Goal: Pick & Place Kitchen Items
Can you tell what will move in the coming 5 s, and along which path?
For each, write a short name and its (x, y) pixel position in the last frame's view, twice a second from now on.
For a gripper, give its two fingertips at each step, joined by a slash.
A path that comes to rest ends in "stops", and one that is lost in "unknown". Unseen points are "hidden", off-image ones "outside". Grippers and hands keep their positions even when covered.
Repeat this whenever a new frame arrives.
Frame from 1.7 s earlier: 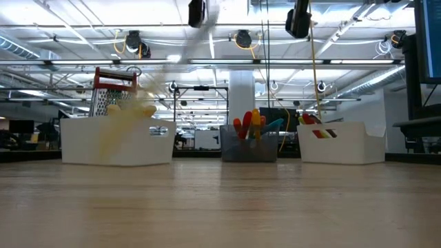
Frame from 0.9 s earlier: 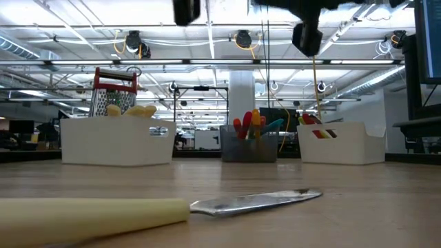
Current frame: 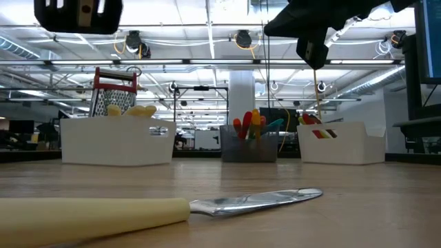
knife with cream handle: (134, 214) (134, 214) (134, 214) (134, 214) (134, 214) (130, 210) (149, 195) (166, 180) (204, 181) (230, 179) (244, 174)
robot's left gripper: outside (116, 60)/(117, 60) (84, 83)/outside (83, 113)/(123, 25) outside outside outside (162, 182)/(170, 180) (167, 156)/(168, 156) (213, 140)/(231, 129) (214, 175)/(251, 155)

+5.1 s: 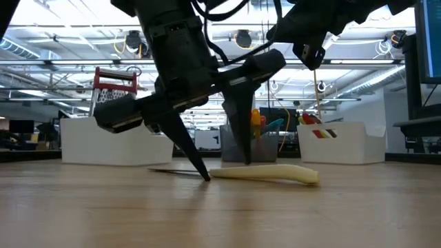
knife with cream handle: (247, 173) (247, 173) (247, 173) (243, 174) (232, 175) (219, 175) (206, 175) (180, 154) (270, 170) (329, 177) (329, 177)
robot's left gripper: (212, 186)/(251, 168) (222, 198)/(258, 180) (210, 202)/(246, 187) (188, 216)/(229, 206) (171, 221)/(196, 217) (169, 223)/(190, 220) (189, 214)/(193, 213) (191, 150)/(192, 150) (173, 49)/(173, 49) (152, 21)/(155, 20) (213, 41)/(216, 38)
robot's right gripper: (268, 48)/(268, 49) (267, 49)/(267, 50) (263, 54)/(263, 54) (263, 54)/(263, 54) (263, 54)/(263, 54) (263, 54)/(263, 54) (262, 56)/(262, 56) (259, 60)/(259, 60) (259, 60)/(259, 60) (265, 61)/(265, 61) (288, 80)/(288, 81)

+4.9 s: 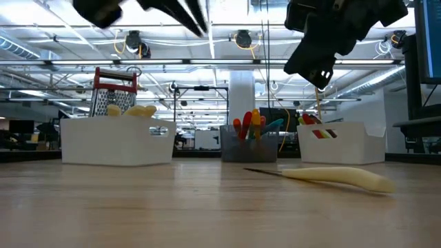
knife with cream handle: (329, 177) (329, 177) (329, 177) (329, 177) (329, 177) (329, 177) (314, 178) (309, 180) (316, 180) (403, 168) (418, 165)
robot's left gripper: (197, 28)/(201, 26) (227, 63)/(230, 60) (196, 3)/(199, 0) outside outside outside stops
robot's right gripper: (285, 82)/(285, 82) (332, 87)/(331, 90) (336, 35)/(329, 63) (309, 25)/(304, 53) (283, 131)/(294, 143) (293, 160)/(310, 169) (303, 234)/(322, 235) outside (348, 241)/(355, 240) outside outside

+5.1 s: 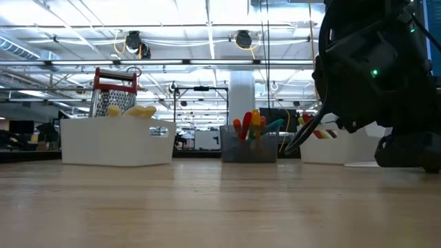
knife with cream handle: (417, 165) (412, 165) (342, 108) (271, 50) (215, 3) hidden hidden hidden hidden hidden hidden
robot's right gripper: outside outside/(440, 183) (388, 169)/(389, 167) (256, 72)/(259, 75) outside/(200, 4) outside outside outside outside outside outside

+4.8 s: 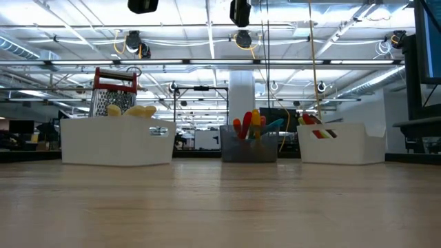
knife with cream handle: hidden hidden hidden (116, 71) (118, 68) (121, 66) (126, 66) (140, 77) (148, 90) (146, 113) (145, 126)
robot's left gripper: outside outside (153, 44)/(158, 39) (123, 80)/(129, 78) (122, 79)/(129, 77) (137, 73)/(144, 72) (130, 74)/(138, 76) (147, 83)/(154, 84) (152, 92)/(164, 92) (145, 102)/(157, 101) (160, 84)/(168, 80)
robot's right gripper: outside outside outside/(203, 16) outside/(234, 21) (241, 61)/(242, 68) (290, 42)/(288, 49) (323, 18)/(316, 28) (331, 35)/(323, 43) (331, 35)/(323, 43) (332, 36)/(324, 44) (334, 41)/(326, 49)

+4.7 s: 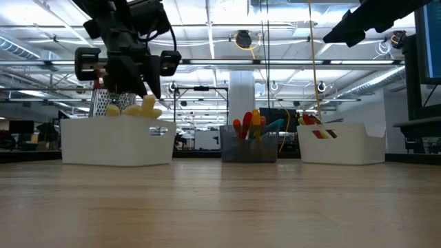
robot's left gripper: (148, 100)/(160, 98) (159, 60)/(167, 54) (143, 27)/(147, 17) (132, 33)/(134, 25) (119, 57)/(117, 48) (96, 60)/(93, 52) (99, 67)/(98, 60) (103, 60)/(101, 54) (104, 65)/(98, 59) (104, 68)/(98, 62) (104, 69)/(98, 63)
robot's right gripper: (333, 39)/(326, 47) (338, 47)/(330, 54) (340, 50)/(331, 57) (336, 44)/(328, 51) (330, 31)/(323, 41) (351, 13)/(337, 28) (350, 31)/(337, 48) (356, 31)/(344, 46) (359, 38)/(347, 52) stops

